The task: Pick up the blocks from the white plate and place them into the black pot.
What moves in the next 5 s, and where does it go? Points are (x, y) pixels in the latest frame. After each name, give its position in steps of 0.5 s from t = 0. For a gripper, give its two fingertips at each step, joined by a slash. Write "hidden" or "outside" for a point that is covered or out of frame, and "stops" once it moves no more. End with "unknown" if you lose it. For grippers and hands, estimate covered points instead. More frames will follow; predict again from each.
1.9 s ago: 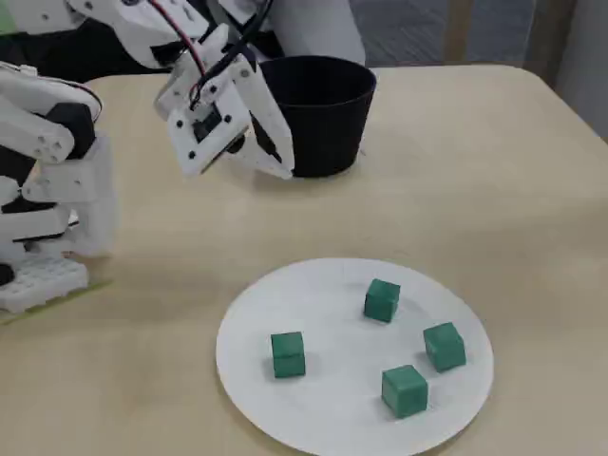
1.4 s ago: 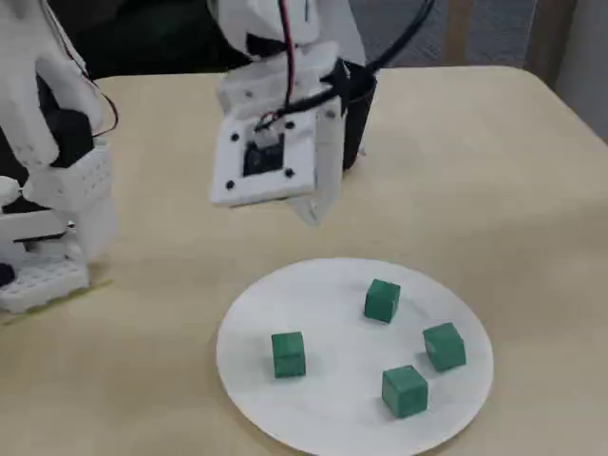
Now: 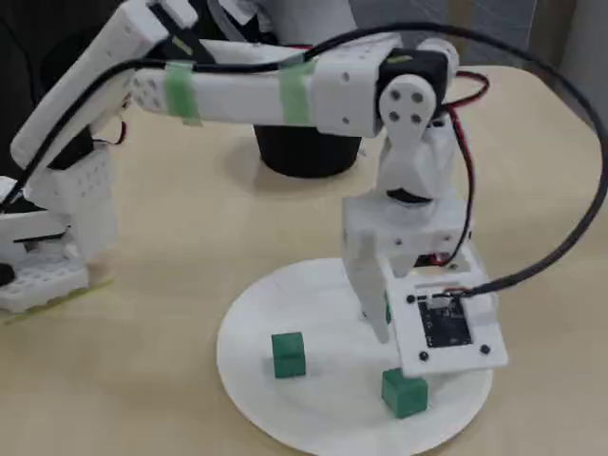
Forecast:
green cube: hidden hidden hidden (491, 80) hidden (311, 63) hidden hidden hidden hidden hidden
gripper: (387, 337)/(481, 328) (393, 352)/(468, 347) (419, 354)/(443, 353) (495, 193)/(520, 182) outside (302, 67)/(312, 54) (317, 82)/(332, 64) (366, 165)/(366, 165) (356, 263)/(357, 263) (397, 332)/(432, 357) (373, 342)/(436, 390)

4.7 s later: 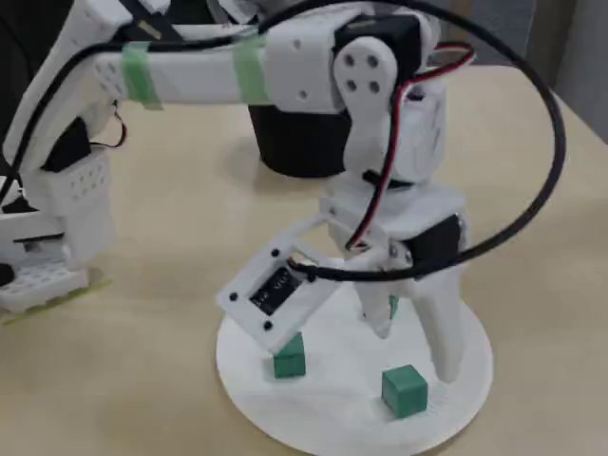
green cube: (405, 390) (405, 390) (405, 390) (402, 390) (448, 384) (520, 2) (341, 19) (306, 49) (319, 53) hidden hidden
gripper: (387, 338)/(444, 380) (371, 342)/(437, 390) (362, 365)/(424, 412) (381, 386)/(416, 411) (417, 392)/(439, 405) (522, 38)/(543, 16) (311, 34)/(323, 22) (305, 64)/(314, 52) (313, 84)/(328, 64) (328, 73)/(328, 72) (392, 172)/(393, 171)

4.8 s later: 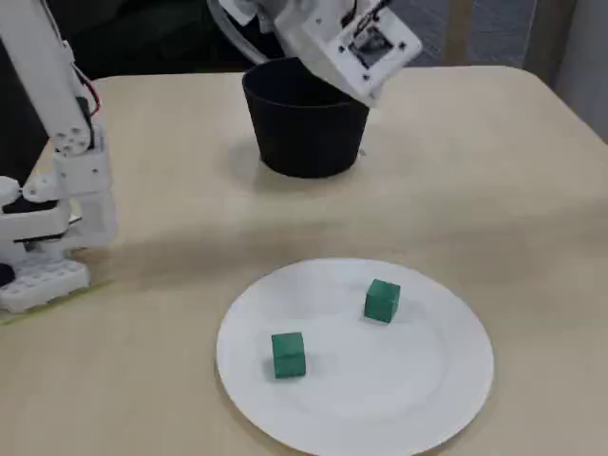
green cube: (288, 354) (288, 354) (288, 354) (288, 354) (288, 354) (288, 354) (288, 354) hidden hidden (356, 24) (325, 55)
gripper: (375, 101)/(375, 101) (385, 227)/(385, 227) (266, 260)/(266, 260) (244, 315)/(244, 315) (241, 332)/(306, 333) (246, 343)/(333, 349) (259, 358)/(331, 363) (273, 360)/(298, 362) (433, 115)/(453, 101) (341, 23)/(352, 8) (319, 79)/(330, 66)

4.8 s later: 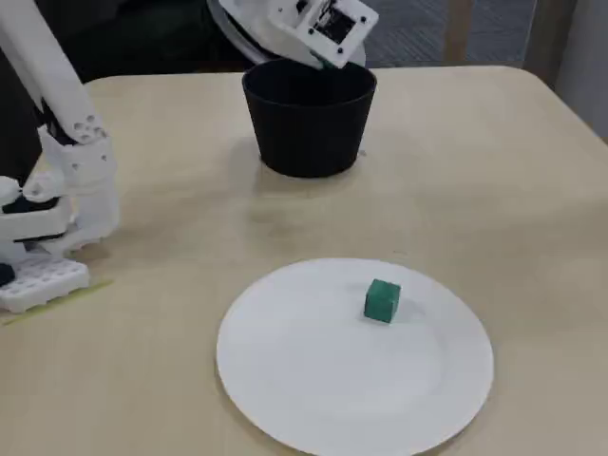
green cube: (382, 300) (382, 300) (382, 300) (382, 300) (382, 300) (382, 300) (382, 300) (382, 300) (386, 301) (390, 302) (459, 241)
gripper: (325, 61)/(336, 48) (315, 82)/(342, 46) (347, 96)/(347, 96) (394, 183)/(394, 183) (363, 258)/(363, 258) (357, 279)/(385, 278) (358, 284)/(427, 281) (362, 295)/(426, 300) (378, 306)/(429, 313) (379, 316)/(402, 320) (409, 309)/(434, 310)

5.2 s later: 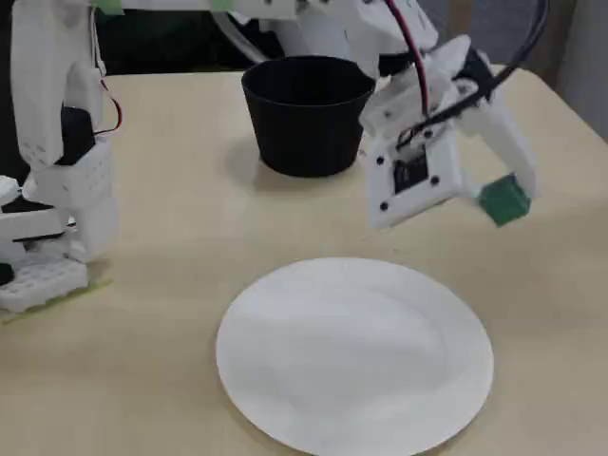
gripper: (488, 232)/(514, 223) outside (320, 17)/outside (303, 70)/(315, 43) (314, 78)/(314, 77) (350, 100)/(350, 100) (296, 189)/(296, 189) (286, 203)/(286, 203) (287, 203)/(287, 203) (290, 199)/(290, 199) (290, 199)/(290, 199)

